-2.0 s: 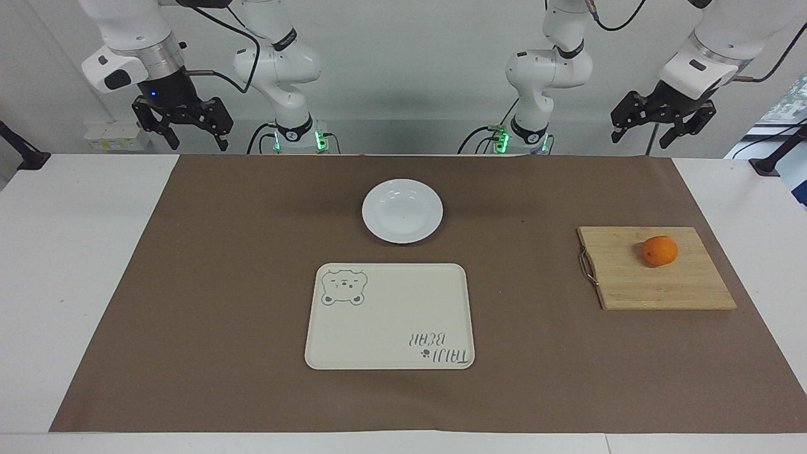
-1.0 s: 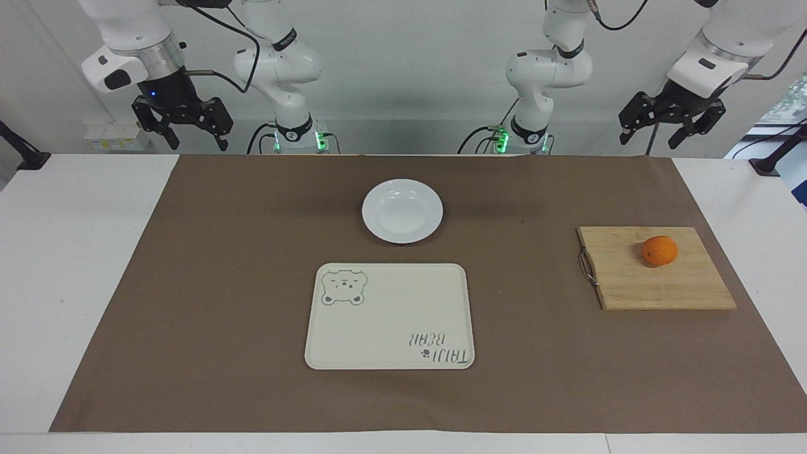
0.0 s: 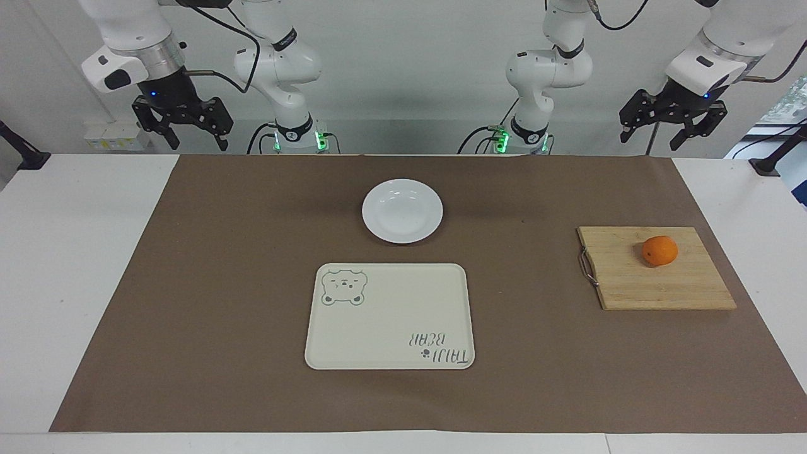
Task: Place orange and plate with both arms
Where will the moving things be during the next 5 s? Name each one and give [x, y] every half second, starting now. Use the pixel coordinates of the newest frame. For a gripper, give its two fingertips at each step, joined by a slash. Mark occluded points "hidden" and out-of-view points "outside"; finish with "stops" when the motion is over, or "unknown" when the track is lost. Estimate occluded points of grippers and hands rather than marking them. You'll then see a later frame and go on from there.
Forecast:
orange: [659, 251] [659, 251] [659, 251] [659, 251] [659, 251] [659, 251] [659, 251] [659, 252] [629, 247] [537, 218] [445, 193]
robot's left gripper: [627, 139]/[673, 146] [630, 139]/[677, 146] [645, 144]/[691, 149] [652, 192]/[693, 195] [662, 216]/[698, 218] [656, 240]/[690, 241] [647, 253]/[680, 254] [647, 253]/[674, 253] [613, 247]/[643, 252] [530, 215]/[560, 222] [430, 188]/[456, 201]
robot's right gripper: [178, 146]/[223, 148] [178, 146]/[223, 148] [179, 145]/[224, 147] [182, 146]/[227, 147] [182, 146]/[227, 148] [182, 146]/[227, 148] [182, 146]/[227, 148] [182, 147]/[227, 148] [183, 147]/[227, 148] [197, 150]/[239, 148] [215, 160]/[255, 155]

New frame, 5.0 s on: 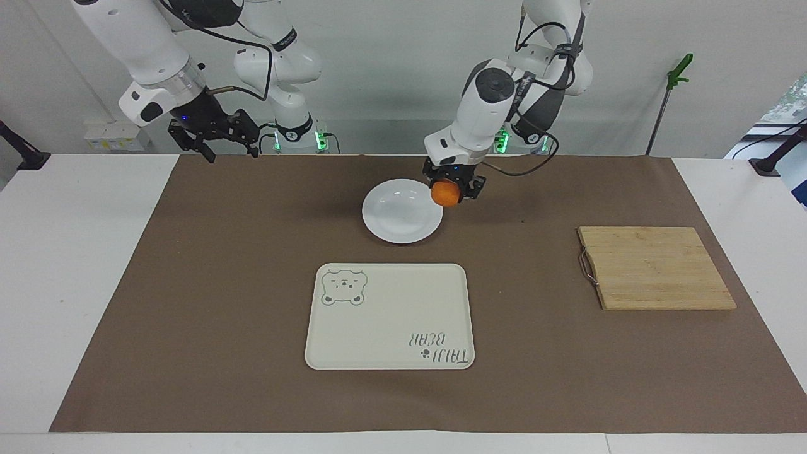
orange: [445, 193] [406, 204] [399, 202] [401, 194] stops
robot's left gripper: [430, 188]/[456, 201] [390, 200]/[414, 212] [389, 194]/[417, 209] [406, 193]/[437, 206] [492, 186]/[531, 197] [595, 164]/[641, 177] [615, 161]/[662, 173] [615, 154]/[662, 162] [620, 154]/[668, 160] stops
robot's right gripper: [215, 160]/[255, 155] [234, 186]/[270, 179] [258, 204]/[289, 192] [277, 204]/[304, 192] [301, 206]/[322, 195] [329, 208]/[347, 197] [343, 208]/[360, 199] [358, 209]/[374, 201] [364, 207]/[380, 199] [372, 206]/[379, 203] [376, 204]/[377, 204]

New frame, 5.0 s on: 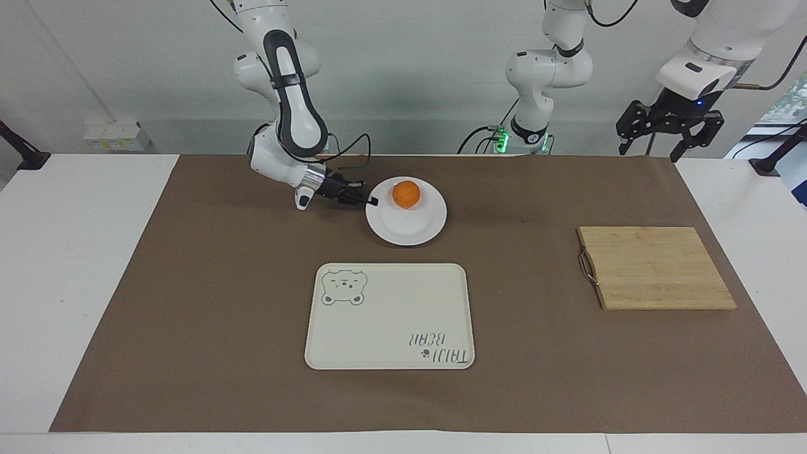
orange: [406, 194] [408, 199] [411, 203] [406, 215] [399, 242] [383, 283] [372, 310] [402, 322] [414, 314] [411, 306] [403, 311]
white plate: [406, 211] [408, 217] [410, 221] [405, 235] [397, 265] [385, 301] [386, 324] [400, 326] stops
robot's right gripper: [376, 204]/[377, 204] [377, 210]/[378, 209] [378, 214]/[379, 213] [372, 225]/[373, 224] [364, 247]/[365, 246] [349, 282]/[350, 282] [353, 299]/[354, 299] [369, 304]/[370, 304] [368, 303]/[369, 303] [367, 302]/[368, 302] [351, 300]/[361, 299]

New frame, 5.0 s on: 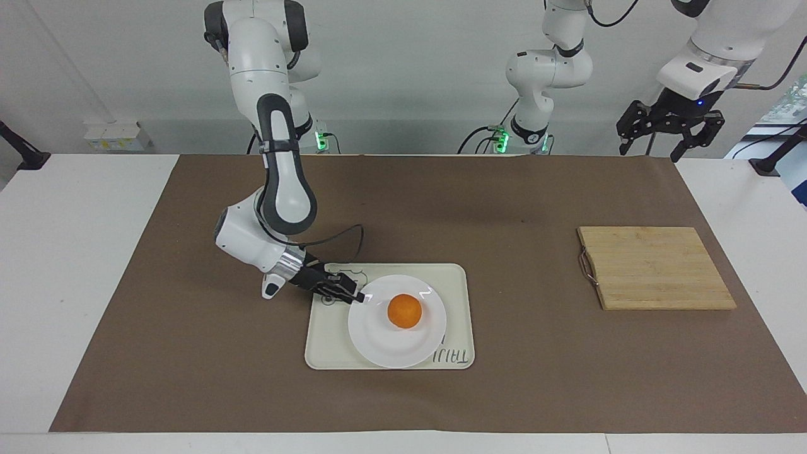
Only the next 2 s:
orange: [403, 311] [394, 298] stops
robot's right gripper: [351, 300]/[361, 299] [295, 291]/[326, 289] [254, 250]/[291, 249] [219, 209]/[259, 209] [200, 184]/[243, 185]

